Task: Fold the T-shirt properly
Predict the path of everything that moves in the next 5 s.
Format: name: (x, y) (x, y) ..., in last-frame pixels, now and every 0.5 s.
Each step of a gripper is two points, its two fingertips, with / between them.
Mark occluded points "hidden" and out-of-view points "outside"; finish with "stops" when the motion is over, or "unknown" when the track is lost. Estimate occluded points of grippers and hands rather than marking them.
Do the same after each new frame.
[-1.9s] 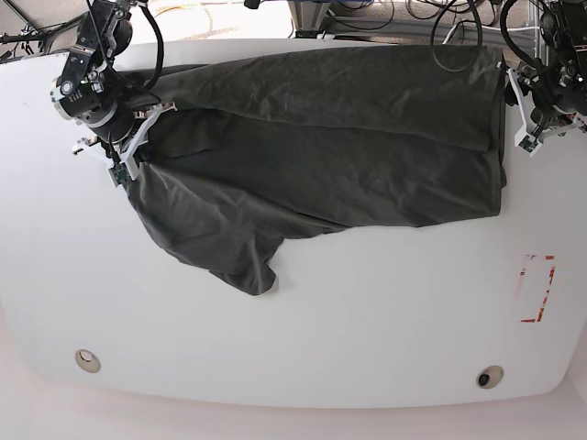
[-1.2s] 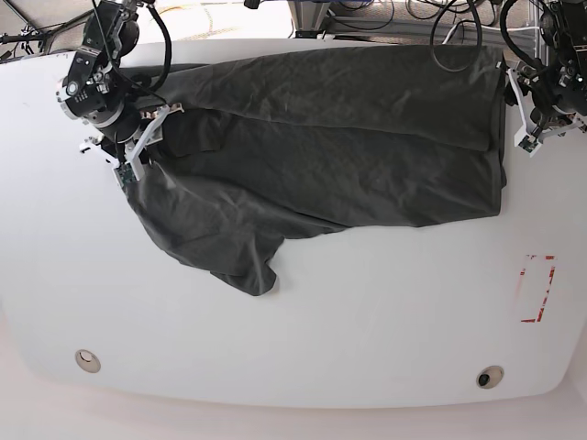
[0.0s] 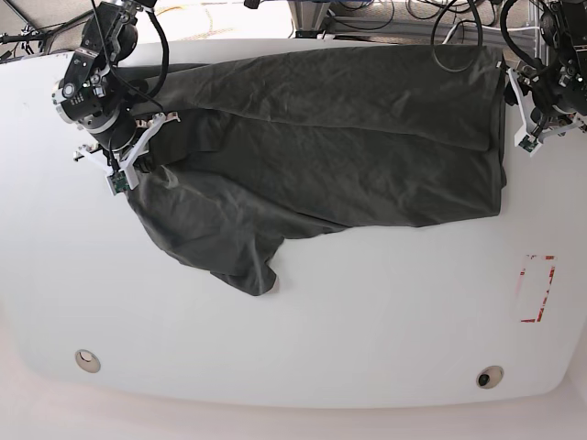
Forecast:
robot's left gripper: (528, 121)/(508, 107) (528, 121)/(508, 107) (528, 121)/(508, 107) (528, 117)/(508, 103) (529, 120)/(508, 107) (529, 122)/(508, 108) (529, 122)/(508, 108) (529, 123)/(509, 110) (532, 146)/(512, 133) (540, 154)/(519, 142) (569, 175)/(547, 166)
robot's right gripper: (150, 172)/(150, 172) (150, 200)/(149, 200) (174, 171)/(129, 184) (172, 166)/(142, 174) (159, 171)/(158, 171) (154, 185)/(153, 185) (152, 203)/(151, 204) (172, 203)/(134, 212) (177, 249)/(144, 252) (190, 251)/(160, 252) (179, 247)/(157, 247)

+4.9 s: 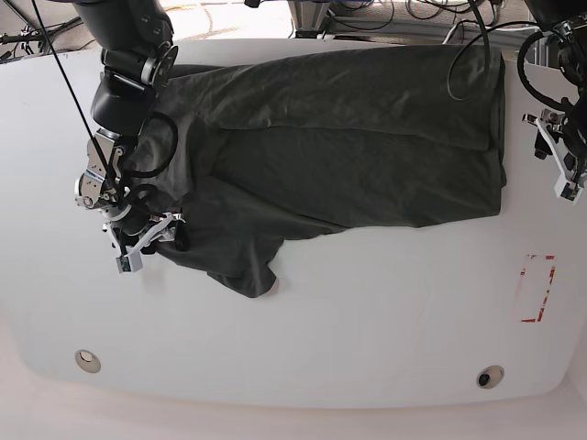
dark grey T-shirt: (317, 151) (317, 151) (317, 151) (317, 151) (317, 151) (315, 151) (311, 169) (307, 180) (306, 169) (307, 152) (309, 143)
robot's left gripper: (561, 171)/(539, 161) (567, 199)/(543, 193) (543, 208)/(510, 206) (517, 199)/(486, 198) (500, 213)/(470, 212) (467, 216)/(466, 216) (480, 241)/(478, 241) (492, 260)/(490, 259) (492, 245)/(491, 245) (497, 221)/(495, 221) (500, 209)/(499, 209)
robot's right gripper: (182, 249)/(154, 249) (173, 244)/(171, 244) (174, 244)/(172, 244) (174, 243)/(172, 243) (170, 239)/(169, 239) (171, 239)/(169, 239) (154, 244)/(153, 244) (140, 249)/(139, 250) (128, 228)/(126, 229) (131, 195)/(130, 196) (149, 156)/(147, 157)

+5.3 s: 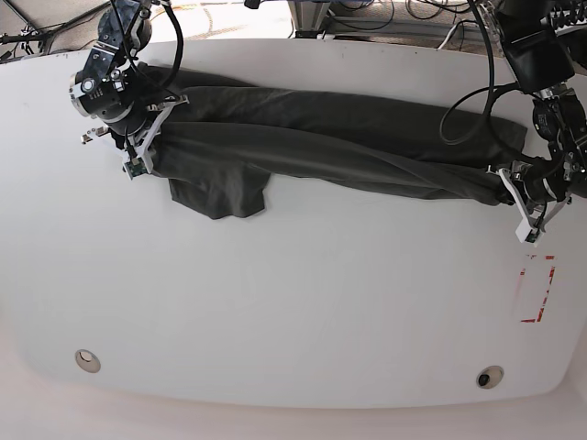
dark grey T-shirt: (310, 141) (309, 140) (309, 140) (310, 141) (311, 146) (310, 152) stops
robot's left gripper: (501, 204)/(499, 204) (505, 209)/(480, 195) (501, 232)/(473, 217) (494, 183)/(484, 178) (510, 173)/(499, 168) (523, 174)/(512, 168) (540, 195)/(528, 189) (540, 198)/(528, 192) (538, 189)/(526, 182) (537, 188)/(525, 181) (532, 187)/(520, 180)
robot's right gripper: (154, 144)/(151, 145) (166, 140)/(125, 150) (174, 172)/(139, 179) (166, 154)/(162, 155) (159, 160)/(151, 161) (147, 172)/(138, 175) (165, 205)/(126, 215) (215, 212)/(176, 227) (211, 221)/(186, 229) (199, 225)/(197, 225) (210, 222)/(209, 223)

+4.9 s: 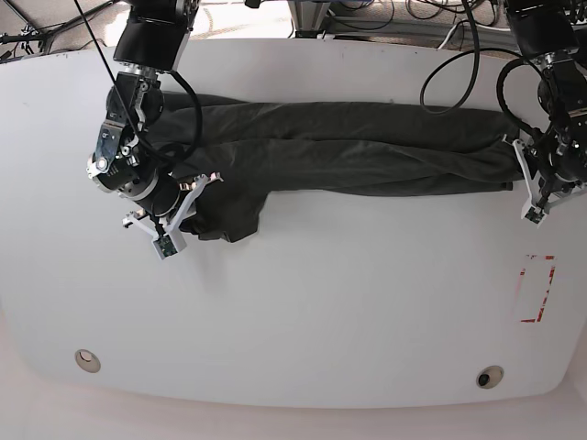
dark grey T-shirt: (310, 153) (313, 149) (315, 146) (314, 144) (314, 144) (314, 144) (314, 144) (313, 144) (312, 143) (286, 153) (265, 150)
robot's left gripper: (536, 187)/(524, 180) (526, 182)/(514, 174) (515, 182)/(504, 173) (515, 182)/(504, 174) (518, 197)/(505, 191) (535, 191)/(508, 188) (521, 167)/(499, 168) (495, 171)/(479, 170) (484, 170)/(481, 169) (406, 199)/(403, 194) (341, 191)/(338, 187)
robot's right gripper: (205, 230)/(203, 231) (240, 184)/(238, 185) (258, 130)/(246, 140) (224, 132)/(191, 158) (182, 159)/(175, 163) (182, 150)/(175, 152) stops

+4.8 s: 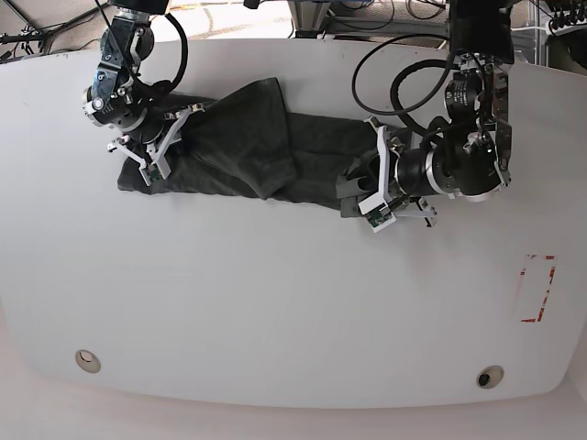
dark grey T-shirt: (270, 150) (259, 150) (255, 150) (259, 151) (265, 151) (270, 152) stops
robot's left gripper: (355, 190)/(352, 185) (320, 183)/(317, 179) (300, 192)/(282, 168) (305, 214)/(283, 186) (310, 240)/(287, 213) (298, 228)/(276, 202) (409, 228)/(385, 214) (348, 198)/(331, 183) (283, 170)/(274, 143) (299, 190)/(288, 157) (372, 212)/(370, 209)
robot's right gripper: (185, 151)/(178, 153) (187, 151)/(179, 154) (187, 151)/(179, 154) (187, 151)/(180, 154) (199, 154)/(191, 157) (201, 154)/(193, 157) (201, 156)/(194, 159) (201, 157)/(194, 160) (201, 157)/(193, 160) (201, 157)/(194, 159) (198, 167)/(190, 170)

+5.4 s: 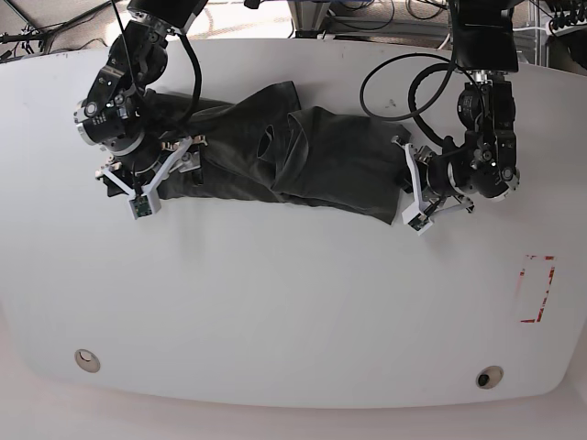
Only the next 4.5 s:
dark grey T-shirt: (271, 152) (273, 152) (273, 152) (274, 151) (266, 153) (249, 163) (243, 177) (239, 188) (242, 191) (242, 183)
robot's left gripper: (396, 192)/(394, 190) (415, 173)/(413, 171) (412, 174)/(410, 173) (412, 174)/(410, 173) (407, 177)/(404, 175) (357, 185)/(355, 182) (309, 186)/(307, 184) (306, 184)/(304, 181) (306, 184)/(304, 181) (306, 186)/(300, 178)
robot's right gripper: (195, 184)/(155, 194) (129, 180)/(89, 167) (146, 159)/(118, 145) (190, 167)/(159, 158) (187, 156)/(184, 155) (162, 184)/(159, 185) (196, 197)/(192, 199) (239, 207)/(230, 213) (284, 197)/(253, 219) (286, 210)/(253, 234)

